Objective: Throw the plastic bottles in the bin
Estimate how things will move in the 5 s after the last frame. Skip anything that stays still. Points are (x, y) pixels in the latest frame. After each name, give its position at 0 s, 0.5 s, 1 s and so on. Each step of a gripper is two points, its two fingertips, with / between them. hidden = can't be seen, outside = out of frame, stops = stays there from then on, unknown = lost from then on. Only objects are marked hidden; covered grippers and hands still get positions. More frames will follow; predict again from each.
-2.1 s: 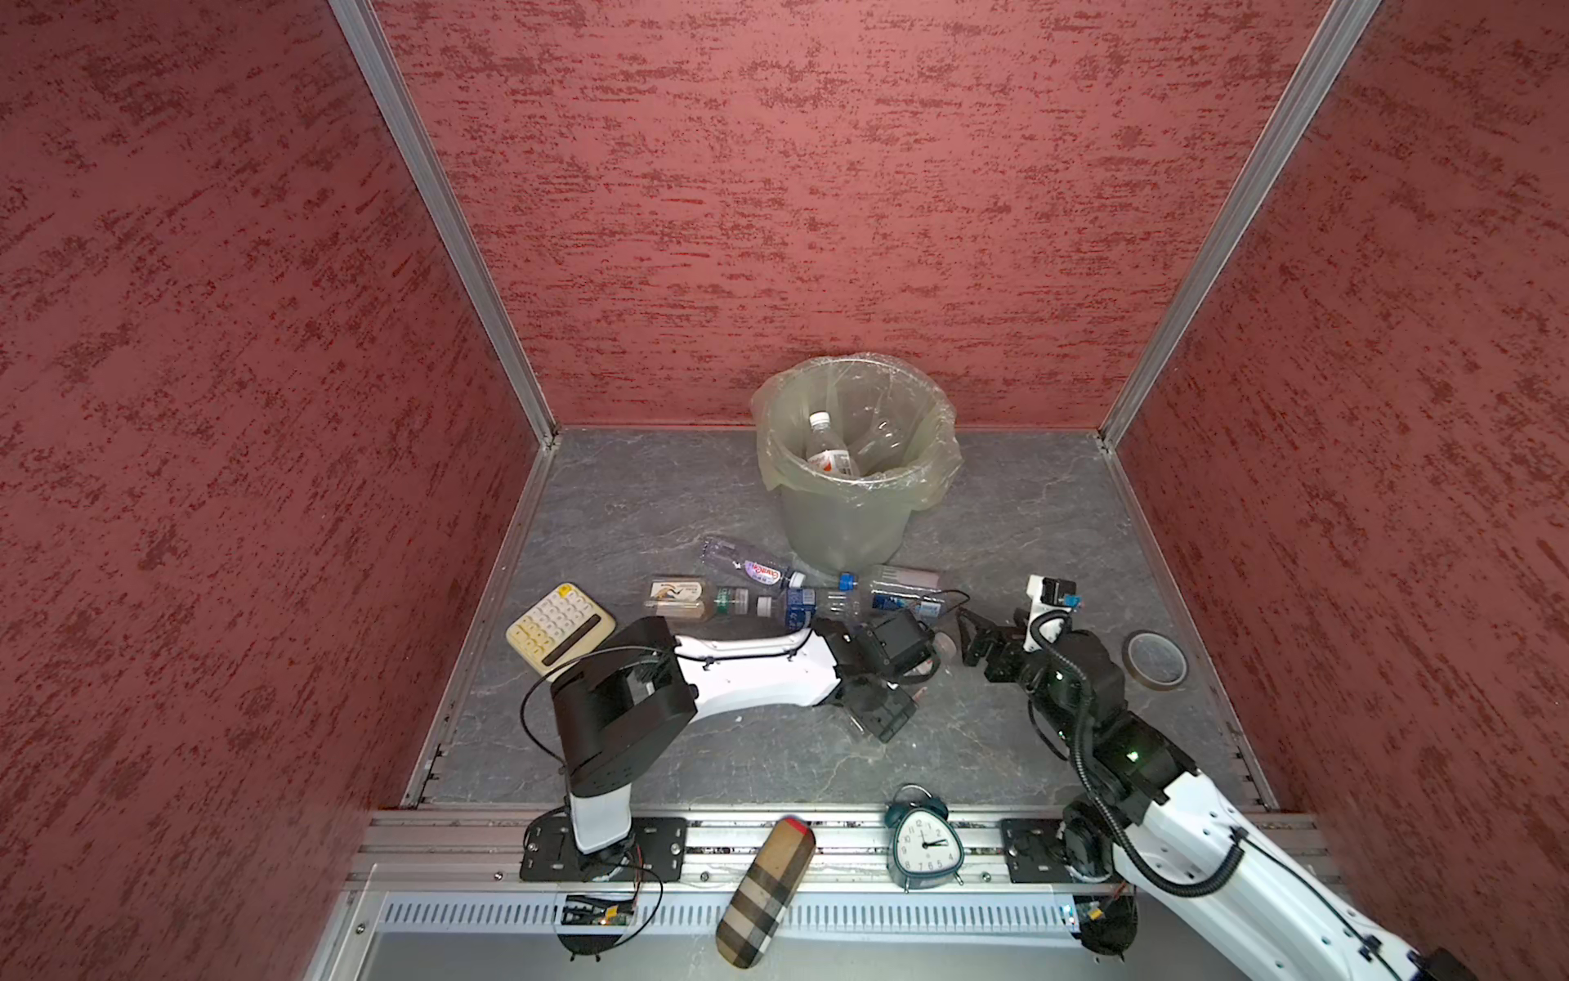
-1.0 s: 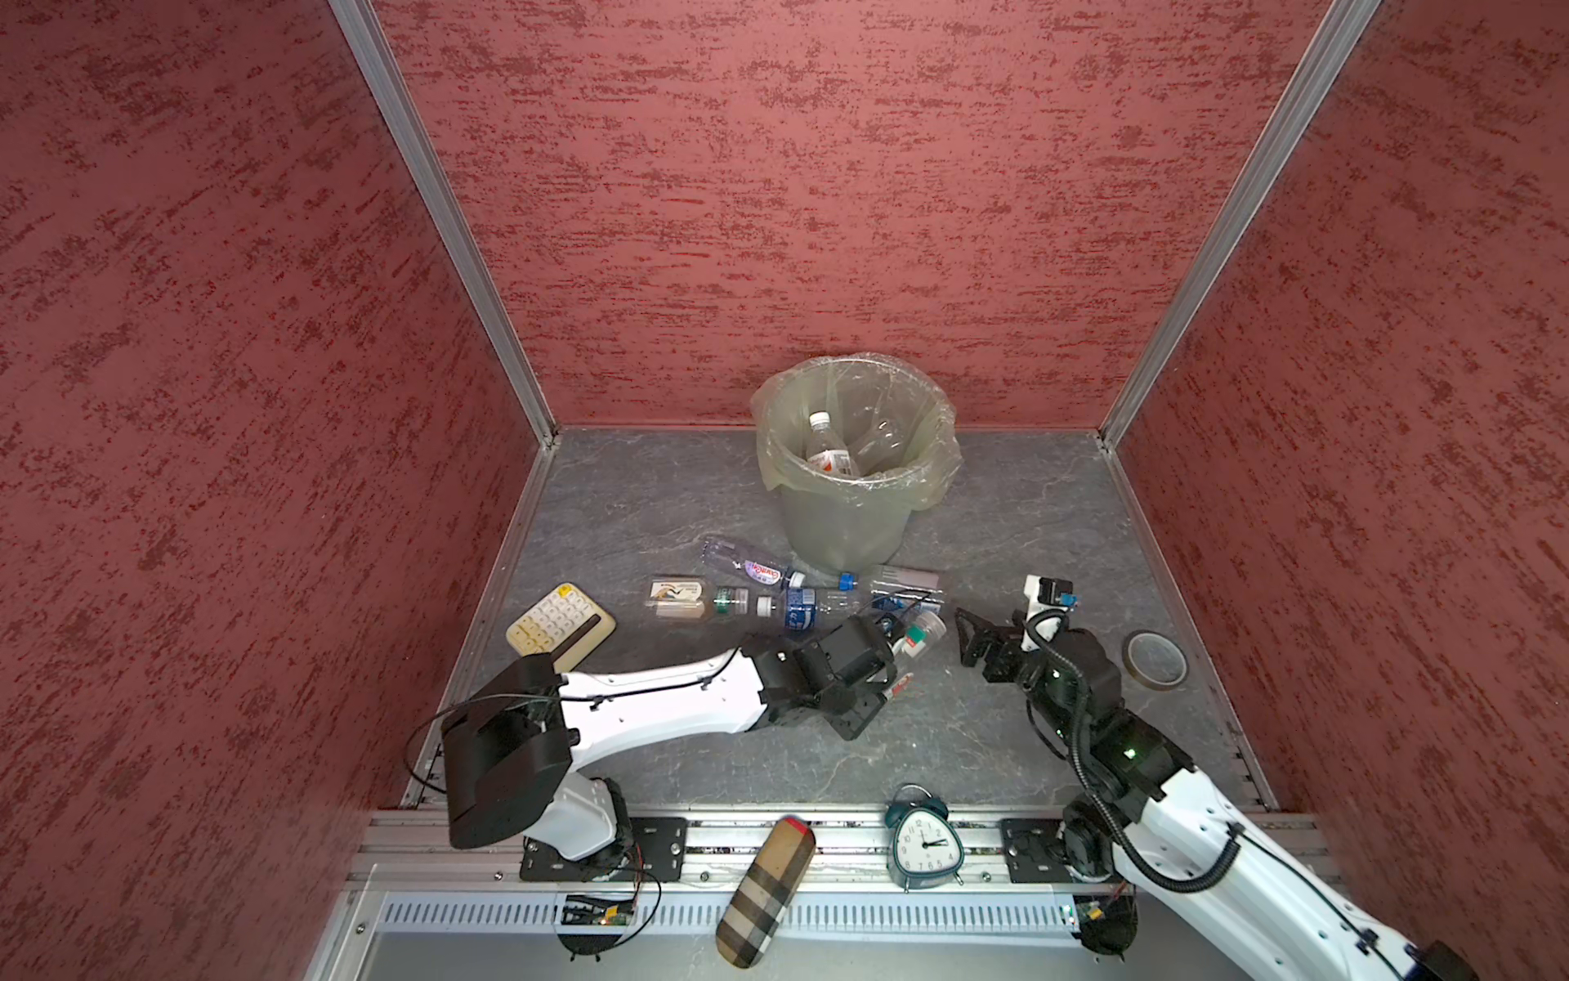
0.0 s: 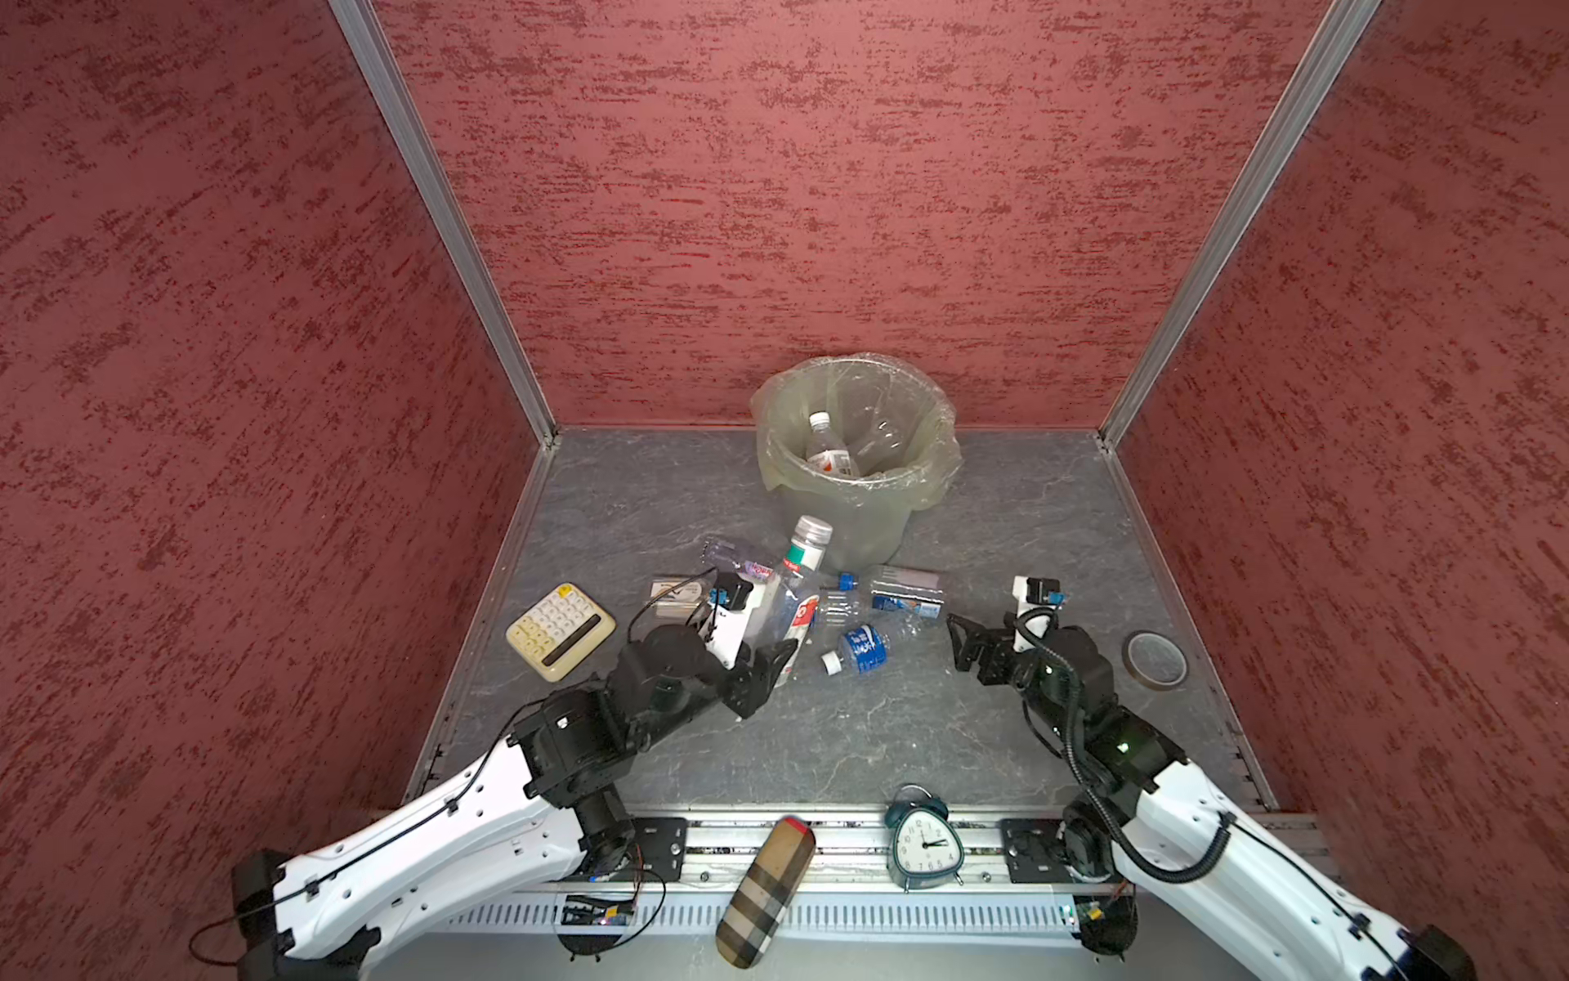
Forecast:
clear bottle with red and white label: (792, 596) (758, 596) (771, 498) (838, 312) (873, 439) (853, 464) stops
robot's left gripper: (764, 623)/(794, 643) (737, 625)/(767, 643) (729, 590)/(761, 607) (802, 321)/(861, 322) (771, 374)/(830, 377) (740, 492)/(796, 495) (710, 577)/(763, 577) (695, 604)/(746, 603) (693, 618)/(744, 620) stops
robot's right gripper: (948, 618)/(1002, 617) (940, 623)/(993, 619) (939, 623)/(992, 619) (941, 620)/(994, 616) (941, 620)/(994, 616) (935, 622)/(988, 618) (912, 612)/(963, 614) (872, 627)/(927, 632) (862, 630)/(919, 639) (854, 634)/(912, 646) (869, 639)/(920, 647)

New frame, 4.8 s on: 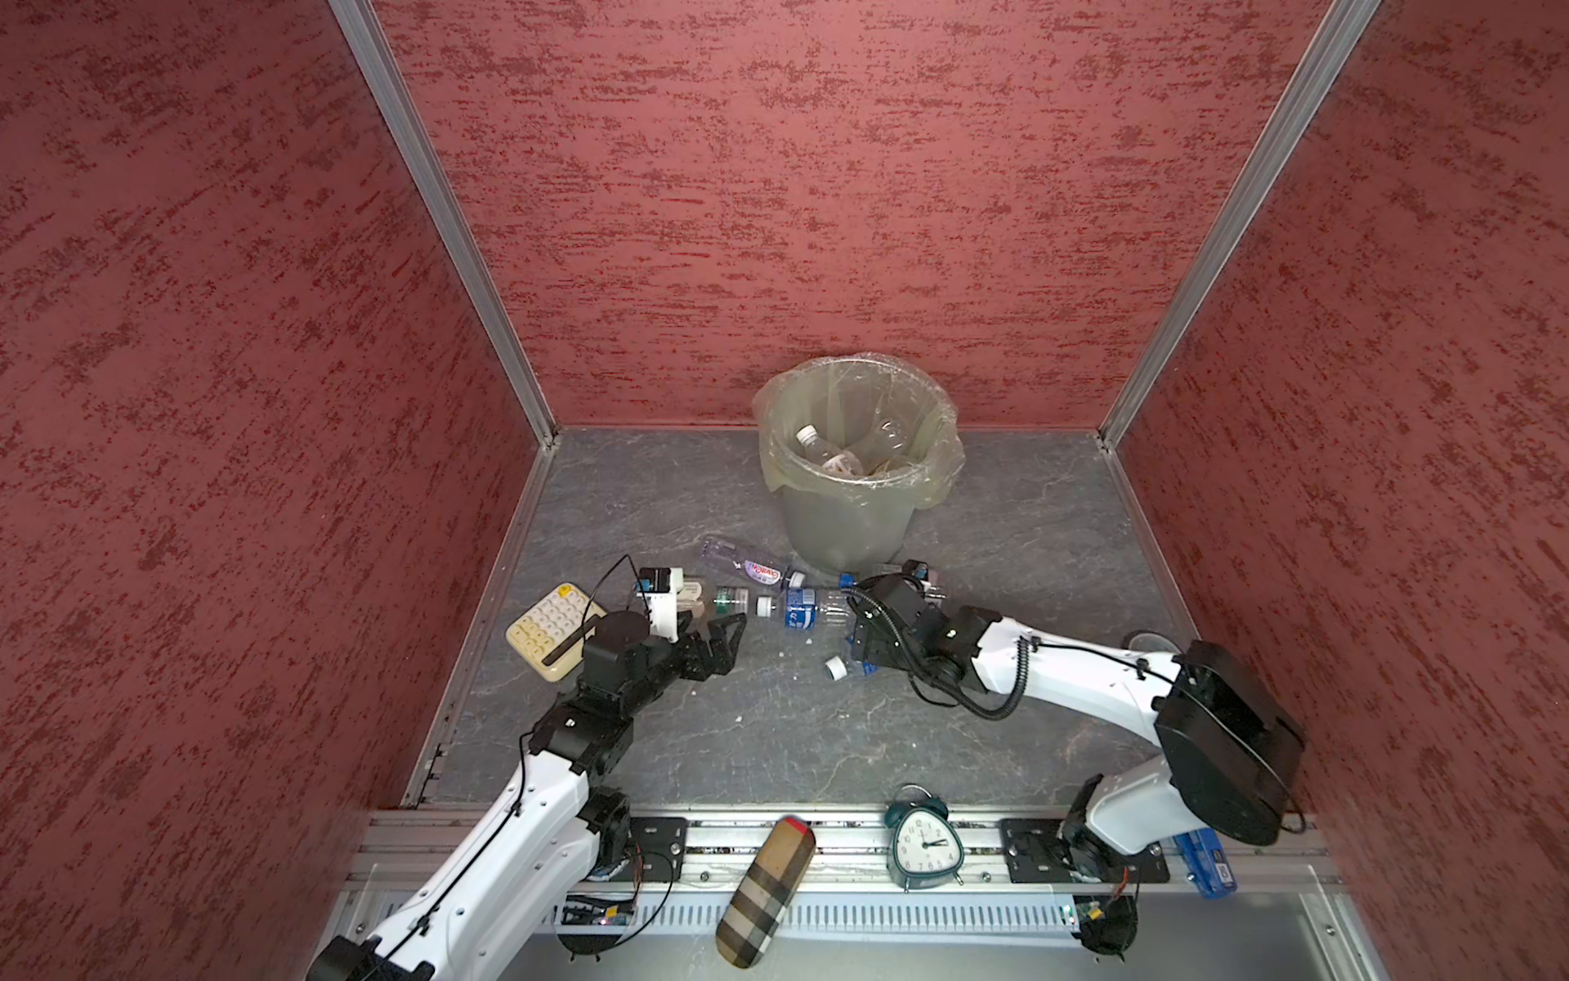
short bottle with blue label and white cap: (873, 643) (892, 662) (900, 674) (905, 677) (912, 674) (929, 638) (895, 579) (862, 521) (833, 517) stops
robot's right gripper: (857, 635)/(911, 645) (879, 649)/(930, 656) (883, 656)/(928, 662) (883, 667)/(925, 666) (889, 659)/(925, 659) (906, 623)/(941, 620) (909, 527)/(949, 520) (862, 334)/(932, 331) (906, 365)/(981, 363) (924, 483)/(992, 479) (911, 548)/(973, 542)

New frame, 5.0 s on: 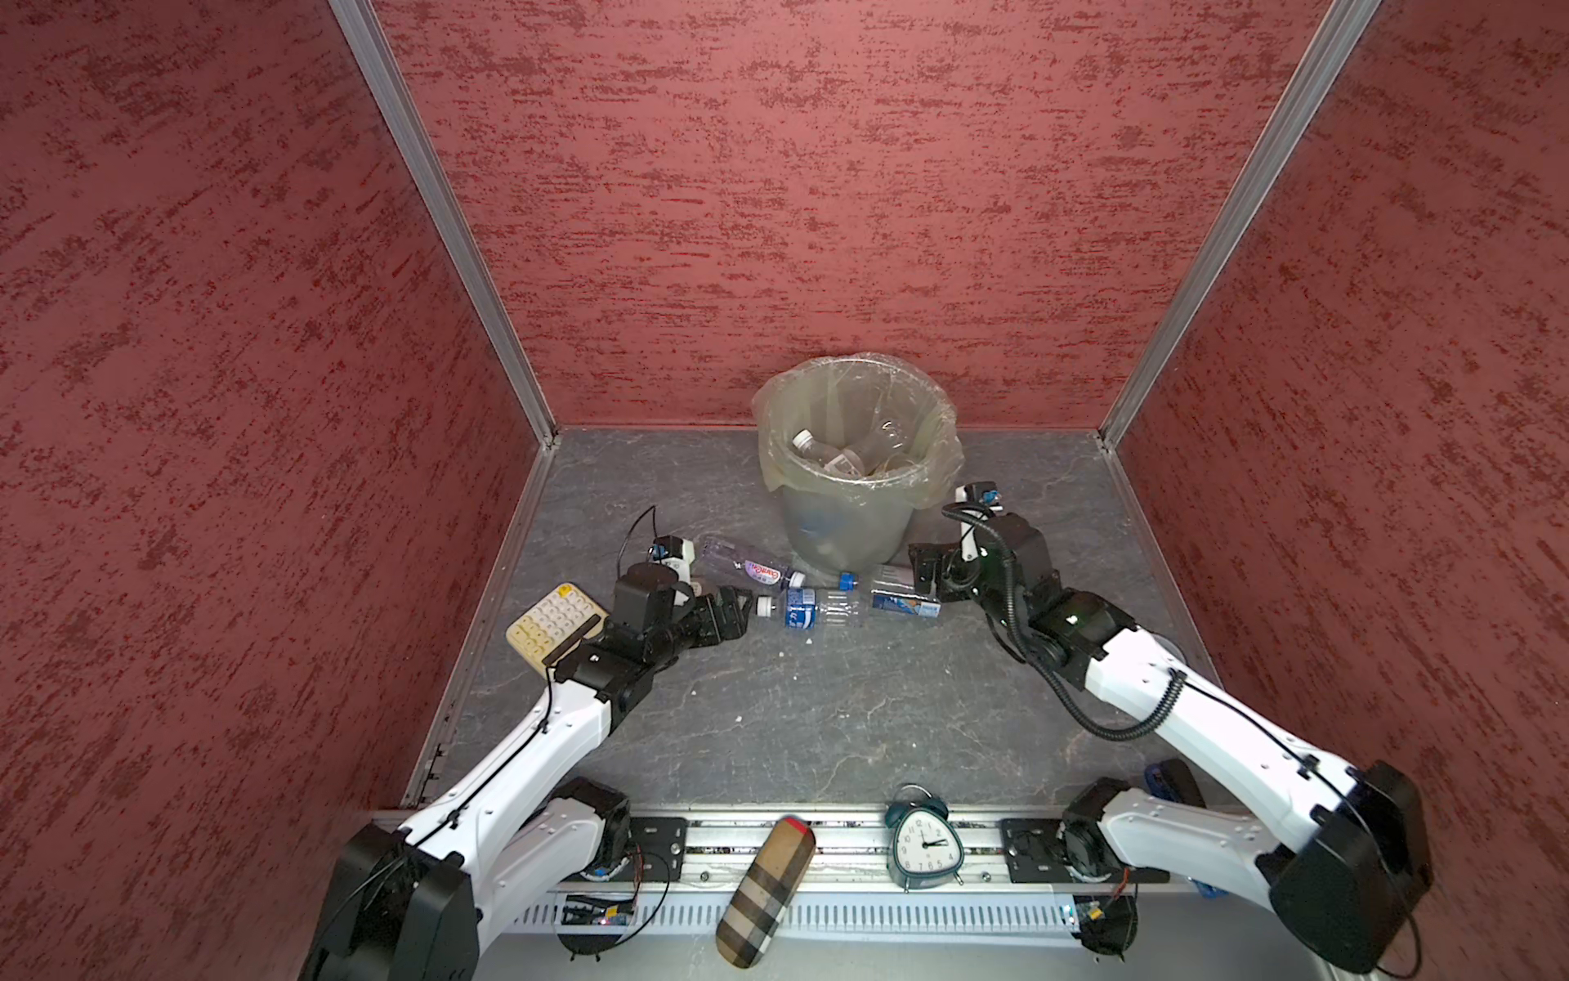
clear bottle with blue cap: (895, 591) (895, 591) (895, 591) (890, 591) (885, 596) (882, 599) (877, 605) (865, 611) (865, 612) (874, 618) (886, 624)
robot's left gripper: (700, 605)/(752, 596) (694, 615)/(745, 602) (680, 627)/(731, 611) (673, 641)/(724, 624) stops
robot's right gripper: (911, 548)/(973, 542) (892, 571)/(949, 559) (882, 578)/(933, 569) (876, 578)/(925, 569) (875, 596)/(923, 588) (877, 596)/(926, 587) (868, 596)/(916, 587) (852, 630)/(898, 616) (854, 617)/(895, 603) (864, 618)/(895, 604) (880, 638)/(914, 625)

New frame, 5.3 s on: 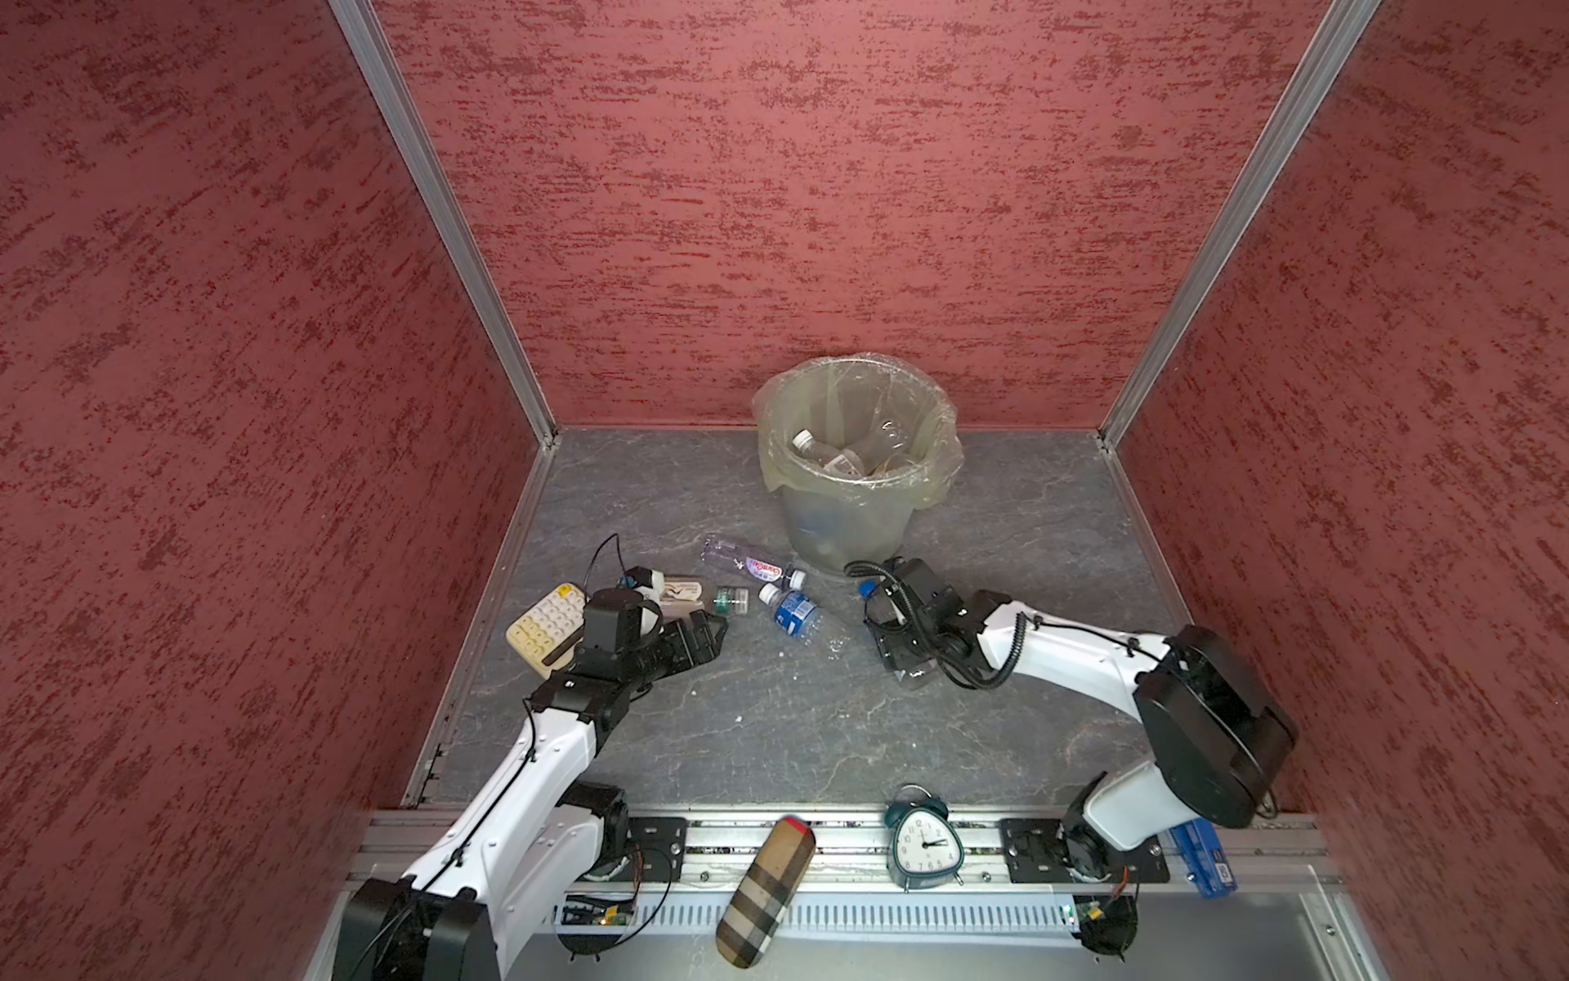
clear bottle with blue cap: (892, 628) (894, 626) (905, 612) (925, 602) (939, 577) (922, 375) (856, 441) (853, 486) stops
robot's left gripper: (677, 640)/(725, 624) (678, 640)/(726, 624) (683, 637)/(731, 623) (702, 635)/(751, 636) (703, 635)/(753, 638) (703, 633)/(752, 637) (701, 632)/(751, 636) (700, 637)/(751, 639) (705, 625)/(757, 616) (754, 626)/(806, 611) (778, 628)/(824, 597)
robot's right gripper: (879, 647)/(920, 631) (885, 642)/(915, 629) (890, 632)/(920, 620) (910, 621)/(941, 609) (928, 597)/(961, 586) (887, 372)/(961, 365) (905, 355)/(978, 349) (929, 437)/(1000, 432) (929, 527)/(992, 523) (907, 557)/(965, 552) (916, 594)/(972, 590)

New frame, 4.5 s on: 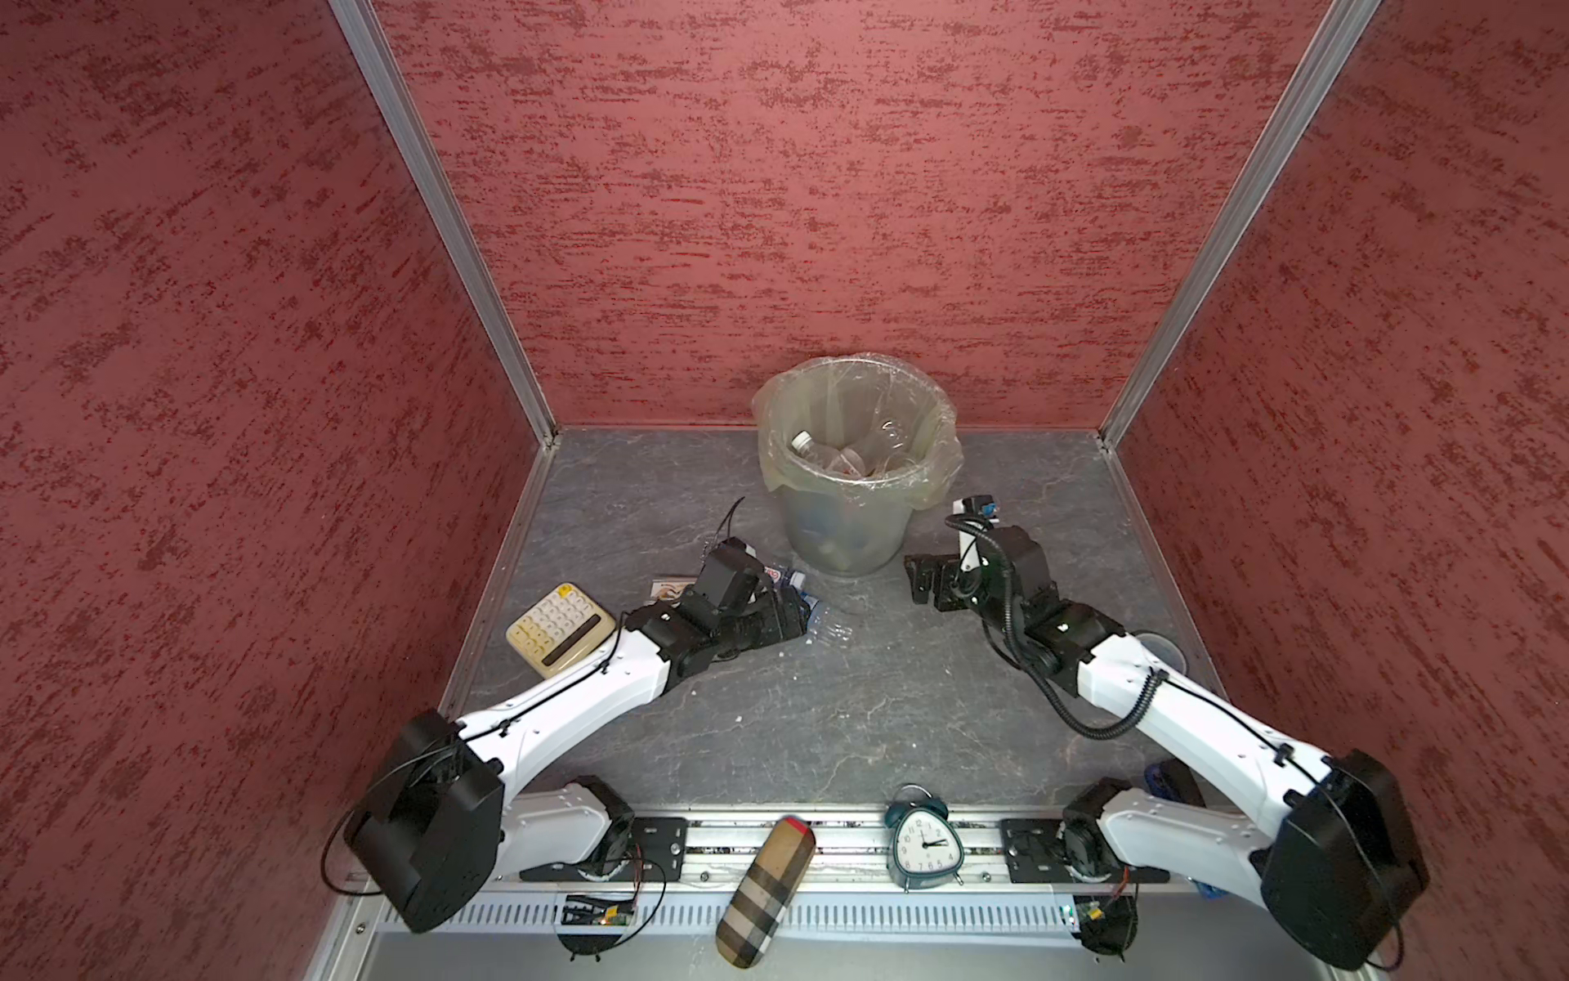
ribbed bottle with blue label and white cap: (809, 616) (809, 616) (809, 616) (807, 620) (803, 620) (803, 632) (788, 632) (772, 615) (727, 624) (719, 600) (796, 488)
robot's left gripper: (757, 627)/(808, 611) (779, 628)/(825, 596) (788, 641)/(831, 601) (794, 645)/(830, 607) (802, 638)/(828, 609) (801, 647)/(825, 624) (794, 641)/(821, 627) (768, 638)/(796, 635) (726, 640)/(754, 642) (711, 627)/(740, 633) (787, 390)/(843, 391)
robot's right gripper: (907, 559)/(965, 554) (917, 596)/(974, 592) stops

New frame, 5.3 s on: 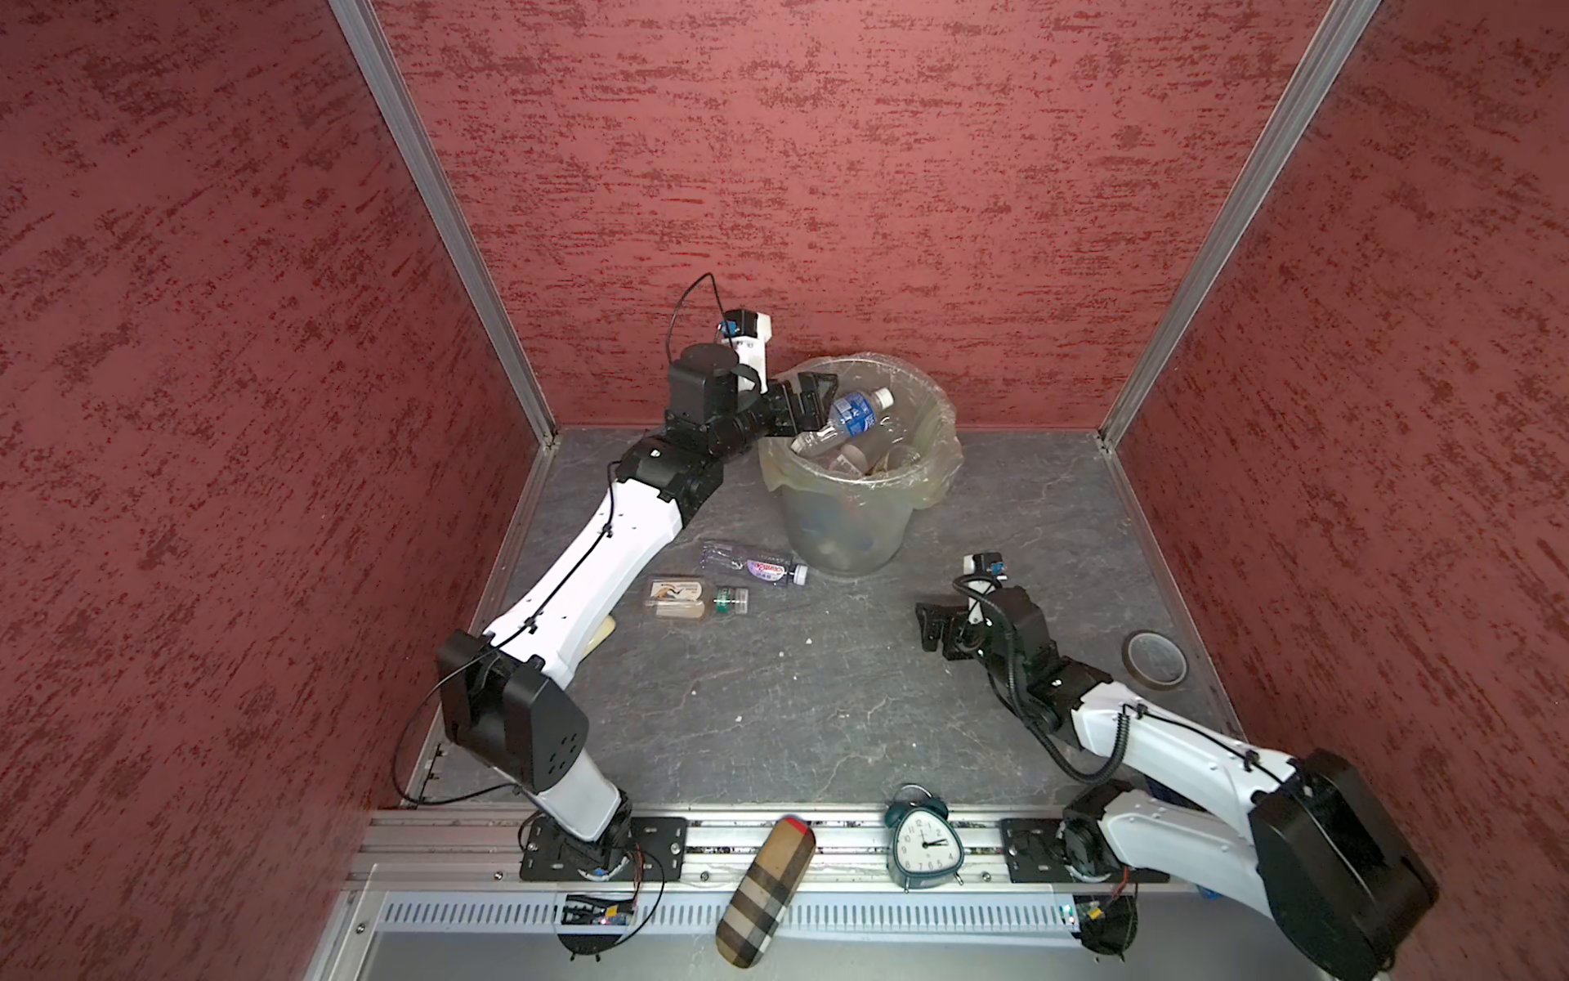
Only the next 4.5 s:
robot's left gripper: (780, 383)/(836, 380) (722, 410)/(781, 408) (676, 496)/(732, 484) (651, 555)/(699, 529) (661, 561)/(704, 534) (673, 569)/(716, 544) (681, 592)/(727, 570) (674, 607)/(723, 589) (675, 625)/(719, 612) (680, 623)/(721, 612)

